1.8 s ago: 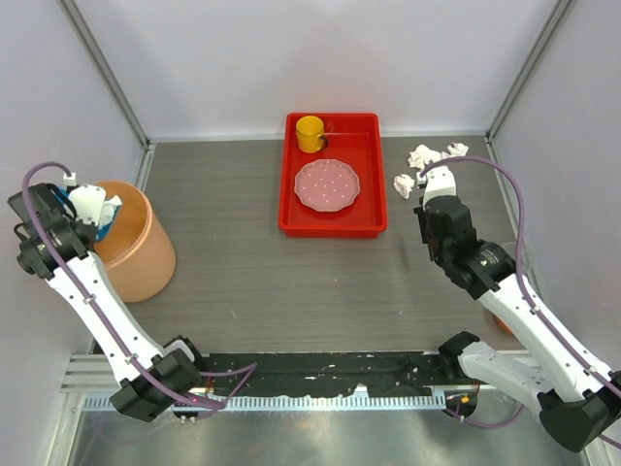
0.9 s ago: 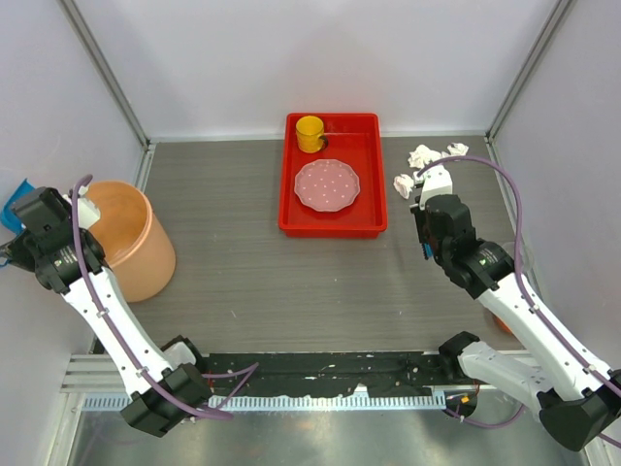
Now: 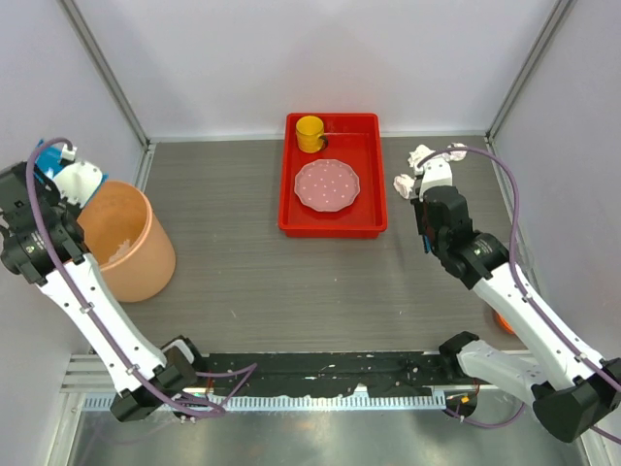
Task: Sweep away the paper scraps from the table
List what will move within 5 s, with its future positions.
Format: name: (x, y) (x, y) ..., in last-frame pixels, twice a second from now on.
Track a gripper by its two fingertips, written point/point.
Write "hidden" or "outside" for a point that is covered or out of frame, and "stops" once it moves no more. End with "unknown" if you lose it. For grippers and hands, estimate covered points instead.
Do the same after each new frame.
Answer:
blue dustpan: (66, 175) (205, 215) (245, 237) (248, 241) (246, 246) (263, 262) (309, 292) (327, 291) (341, 292) (346, 296) (345, 294)
blue hand brush: (427, 236) (421, 165) hidden hidden hidden (395, 265) (430, 258) (408, 263) (379, 275) (373, 258) (419, 189)
crumpled white paper scrap: (404, 185) (404, 185) (404, 185) hidden hidden (394, 282) (396, 280) (386, 283) (362, 297) (350, 301) (344, 300)
robot's left gripper: (33, 224)/(38, 226) (177, 241)/(180, 243) (217, 261)/(219, 263) (218, 260)/(221, 262) (213, 267)/(215, 269) (224, 274)/(226, 276) (272, 292)/(273, 295) (294, 291)/(294, 294) (306, 290)/(306, 293) (313, 296)/(314, 299) (309, 293)/(309, 296)
robot's right gripper: (428, 208)/(431, 207) (435, 143)/(438, 143) (412, 131)/(415, 130) (388, 176)/(390, 174) (384, 217)/(385, 215) (390, 246)/(392, 245) (429, 233)/(431, 233) (413, 241)/(415, 241) (385, 256)/(387, 256) (372, 246)/(375, 246) (428, 172)/(431, 172)

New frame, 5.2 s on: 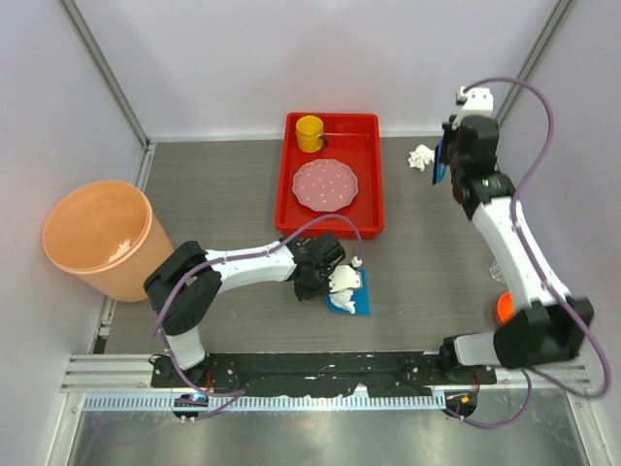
blue dustpan: (344, 293) (343, 291) (343, 291) (343, 289) (343, 289) (344, 293) (347, 298) (348, 295) (342, 277) (336, 265) (298, 208)
blue hand brush: (440, 161) (421, 136) (419, 165) (414, 211) (398, 265) (410, 266) (400, 284) (366, 290) (383, 262) (412, 241) (411, 246)
crumpled white paper scrap: (343, 299) (342, 297) (341, 297) (341, 295) (341, 295) (343, 299) (345, 305) (341, 303) (335, 282) (329, 271) (292, 217)
crumpled white paper scrap: (421, 157) (420, 159) (419, 170) (412, 217) (392, 277) (385, 291) (378, 295) (350, 299) (347, 276) (342, 261) (300, 204)
long white paper scrap: hidden (440, 156) (439, 157) hidden (429, 172) stops
robot's left gripper: (308, 294)/(309, 297) (307, 292)/(307, 295) (307, 292)/(307, 295) (306, 289)/(306, 292) (306, 288)/(306, 291) (308, 291)/(308, 294) (311, 297)/(311, 300) (311, 295)/(312, 298) (304, 287)/(305, 290) (297, 278)/(298, 281) (258, 235)/(260, 238)
robot's right gripper: (448, 140)/(451, 141) (423, 113)/(425, 113) (422, 138)/(424, 138) (417, 188)/(420, 188) (398, 249)/(400, 249) (413, 235)/(416, 235) (407, 263)/(410, 263) (371, 262)/(373, 262) (395, 237)/(398, 236) (425, 220)/(428, 221) (419, 225)/(423, 225)

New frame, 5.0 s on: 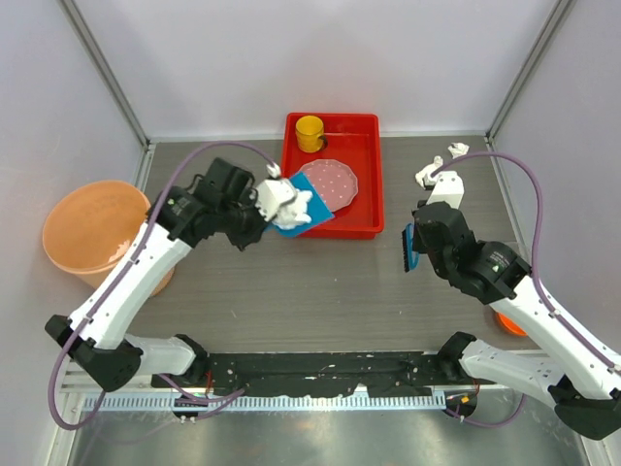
blue dustpan: (297, 206) (218, 176) (118, 180) (71, 221) (17, 213) (15, 201) (63, 184) (194, 182) (242, 213) stops
blue hand brush: (411, 247) (412, 248) (414, 249) (409, 247) (407, 246) (410, 245) (422, 219) (451, 151) (469, 136) (446, 169) (411, 205)
crumpled white paper scrap: (290, 216) (213, 183) (122, 186) (96, 234) hidden (130, 242) (130, 242) (130, 242) hidden (130, 242) (130, 242)
crumpled white paper scrap: (299, 202) (217, 168) (125, 172) hidden hidden hidden hidden hidden hidden hidden hidden
robot's left gripper: (257, 234)/(259, 237) (190, 215)/(193, 217) (94, 221)/(99, 222) (42, 276)/(47, 277) outside outside (10, 214)/(14, 217) (175, 219)/(178, 222) (211, 239)/(214, 241) (213, 239)/(215, 241) (210, 244)/(212, 246)
robot's right gripper: (419, 225)/(423, 225) (418, 226)/(421, 226) (415, 225)/(418, 224) (410, 223)/(412, 222) (406, 222)/(409, 222) (408, 222)/(411, 221) (425, 200)/(428, 199) (467, 122)/(470, 122) (456, 113)/(458, 112) (418, 159)/(418, 157) (385, 198)/(385, 196)

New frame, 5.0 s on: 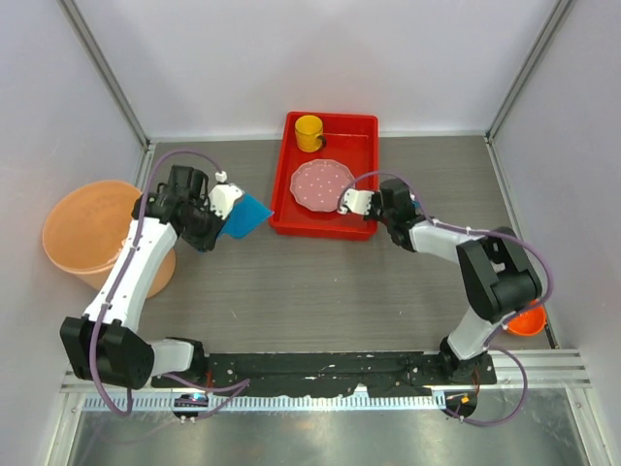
blue dustpan: (242, 217) (241, 215) (244, 225) (257, 238) (284, 259) (310, 280) (316, 286) (317, 286) stops
blue hand brush: (411, 205) hidden (399, 186) (393, 226) (409, 249) (432, 244) hidden hidden (402, 238) (412, 220) (400, 240)
long white paper scrap: hidden (389, 212) (390, 212) (394, 241) (398, 276) (399, 288) (399, 288) (399, 288) (399, 288) (399, 288) (398, 294)
small white paper scrap: hidden hidden (409, 221) (411, 227) (413, 233) (413, 232) (418, 223) (413, 225) (390, 234) (390, 231) (383, 251)
robot's left gripper: (210, 244)/(212, 246) (210, 246)/(212, 248) (212, 255)/(214, 257) (224, 265)/(226, 267) (251, 274)/(252, 277) (272, 289)/(273, 292) (278, 292)/(279, 295) (279, 291)/(280, 294) (281, 289)/(282, 292) stops
robot's right gripper: (385, 198)/(385, 196) (407, 186)/(409, 184) (399, 165)/(402, 166) (409, 203)/(411, 204) (412, 232)/(415, 232) (438, 216)/(440, 216) (443, 188)/(445, 187) (417, 194)/(419, 193) (393, 231)/(395, 230) (410, 194)/(412, 193) (389, 217)/(390, 214)

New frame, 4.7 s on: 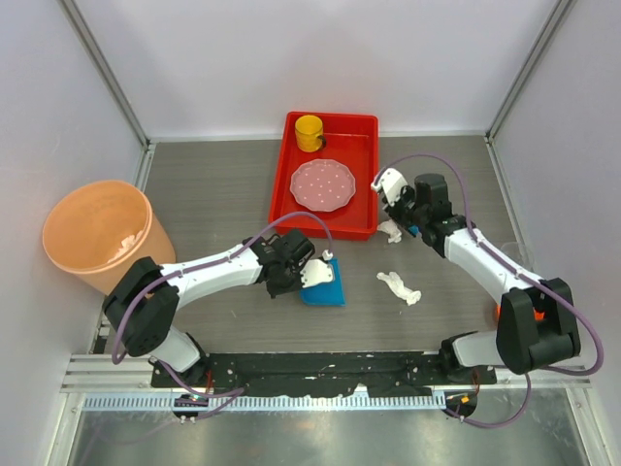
blue dustpan: (318, 283) (320, 282) (323, 284) (331, 282) (336, 282) (342, 285) (346, 284) (344, 279) (329, 279) (296, 224) (224, 191)
blue hand brush: (408, 222) (394, 252) (406, 254) (425, 266) (428, 294) (398, 294) (363, 279) (384, 268) (396, 263) stops
long white paper scrap: (399, 288) (398, 298) (398, 302) (398, 302) (398, 302) (374, 292) (343, 282) (342, 282) (327, 285) (295, 235) (226, 197)
small white paper scrap: (390, 231) (378, 265) (373, 280) (373, 281) (374, 281) (366, 273) (351, 265) (346, 266) (326, 270) (291, 217) (221, 181)
robot's left gripper: (281, 288)/(282, 291) (282, 284)/(282, 287) (284, 286)/(284, 290) (295, 280)/(295, 283) (298, 274)/(298, 278) (307, 276)/(307, 279) (311, 281)/(311, 284) (308, 280)/(308, 283) (290, 286)/(290, 289) (260, 250)/(261, 253) (195, 219)/(198, 221)
robot's right gripper: (395, 207)/(396, 205) (389, 233)/(390, 231) (391, 243)/(392, 241) (435, 242)/(438, 242) (446, 275)/(449, 275) (403, 268)/(406, 269) (377, 256)/(379, 257) (400, 247)/(403, 248) (415, 242)/(418, 243) stops

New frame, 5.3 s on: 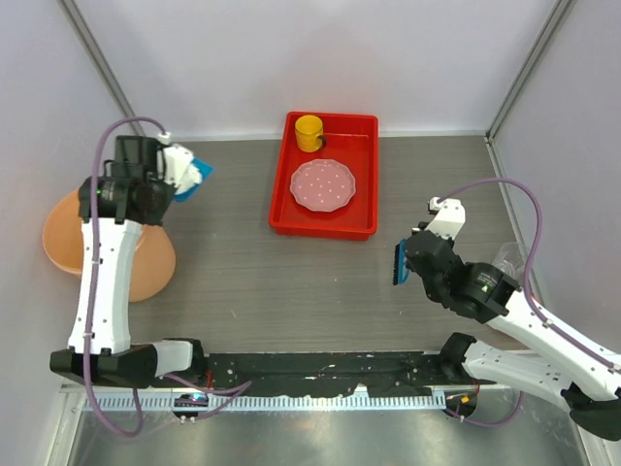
blue dustpan: (184, 178) (58, 194) (33, 188) (26, 180) (123, 169) (210, 212) (237, 230) (263, 224) (272, 232) (267, 251) (265, 266)
blue hand brush: (401, 261) (399, 257) (396, 255) (397, 255) (397, 241) (382, 235) (372, 237) (381, 235) (380, 239) (360, 250) (341, 258)
red tray: (326, 176) (326, 176) (326, 176) (326, 176) (326, 176) (326, 176) (326, 176) (334, 175) (343, 175) stops
pink dotted plate: (322, 185) (322, 185) (322, 185) (322, 185) (322, 185) (322, 185) (322, 185) (330, 185) (339, 185) stops
long white paper scrap: (187, 180) (46, 208) hidden (136, 235) (136, 235) hidden (136, 235) hidden (136, 235) stops
robot's left gripper: (148, 212)/(152, 214) (49, 245)/(54, 247) (5, 226)/(7, 229) outside (67, 186)/(72, 188) (190, 270)/(193, 272) (213, 249)/(215, 250) (245, 240)/(247, 242) (241, 241)/(243, 243) (233, 258)/(235, 260) (232, 284)/(234, 286)
robot's right gripper: (415, 243)/(417, 243) (410, 238)/(413, 238) (405, 235)/(408, 235) (405, 235)/(408, 235) (406, 227)/(409, 226) (393, 213)/(396, 213) (377, 220)/(380, 219) (392, 217)/(395, 216) (392, 222)/(395, 221) (359, 236)/(361, 234) (339, 238)/(341, 236)

